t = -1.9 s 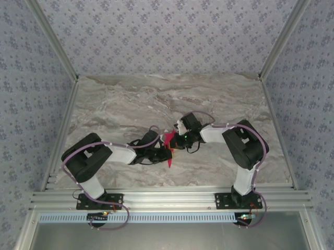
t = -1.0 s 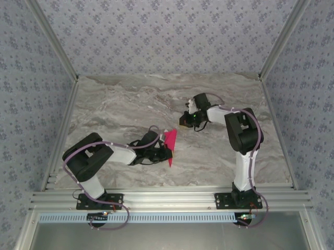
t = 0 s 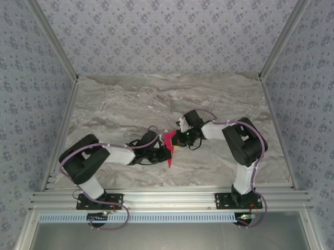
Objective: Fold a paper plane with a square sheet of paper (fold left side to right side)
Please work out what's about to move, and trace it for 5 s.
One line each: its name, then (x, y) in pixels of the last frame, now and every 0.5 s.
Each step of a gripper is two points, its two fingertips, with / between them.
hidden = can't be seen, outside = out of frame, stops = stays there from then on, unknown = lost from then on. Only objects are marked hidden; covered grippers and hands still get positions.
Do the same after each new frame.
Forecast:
robot's left gripper: (171, 157)/(171, 157) (172, 155)/(175, 154) (173, 160)/(175, 158) (172, 161)/(175, 160) (171, 163)/(173, 162) (169, 167)/(171, 167) (167, 163)/(169, 162) (173, 162)/(175, 162) (172, 167)/(174, 167) (165, 161)/(168, 160) (138, 142)/(144, 140)
robot's right gripper: (171, 145)/(171, 145) (171, 145)/(172, 145) (172, 145)/(172, 145) (172, 145)/(172, 145) (172, 145)/(172, 145) (172, 145)/(172, 145) (172, 145)/(172, 145) (172, 145)/(172, 145) (172, 145)/(172, 145) (175, 137)/(178, 138) (171, 140)/(180, 138)

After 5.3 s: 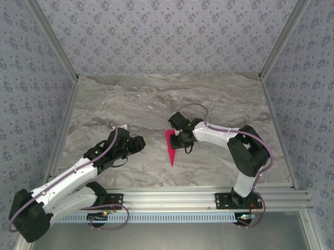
red paper plane: (171, 143) (169, 137) (177, 144) (177, 144) (176, 145) (173, 140) (172, 116) (178, 112) stops
robot's left gripper: (136, 144)/(143, 141) (134, 145)/(141, 142) (133, 143)/(142, 140) (130, 141)/(144, 137) (129, 140)/(142, 135) (126, 142)/(140, 137) (124, 143)/(137, 138) (123, 145)/(136, 141) (122, 146)/(136, 141) (112, 140)/(125, 130) (91, 129)/(108, 121)
robot's right gripper: (173, 146)/(178, 146) (176, 140)/(176, 140) (184, 140)/(191, 140) (176, 155)/(185, 153) (173, 154)/(180, 152) (175, 153)/(177, 152) (175, 116)/(175, 116) (177, 117)/(178, 117) (176, 120)/(180, 120) (178, 113)/(190, 111) (224, 123)/(244, 125)

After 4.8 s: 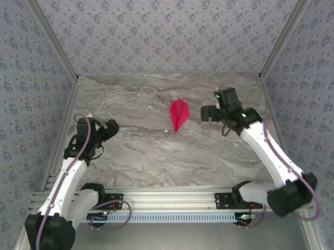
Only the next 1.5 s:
robot's left gripper: (99, 135)/(114, 124) (90, 131)/(108, 126) (93, 124)/(111, 122) (94, 121)/(112, 119)
robot's right gripper: (205, 112)/(225, 111) (233, 131)/(251, 136) (227, 119)/(245, 122) (221, 119)/(239, 120)

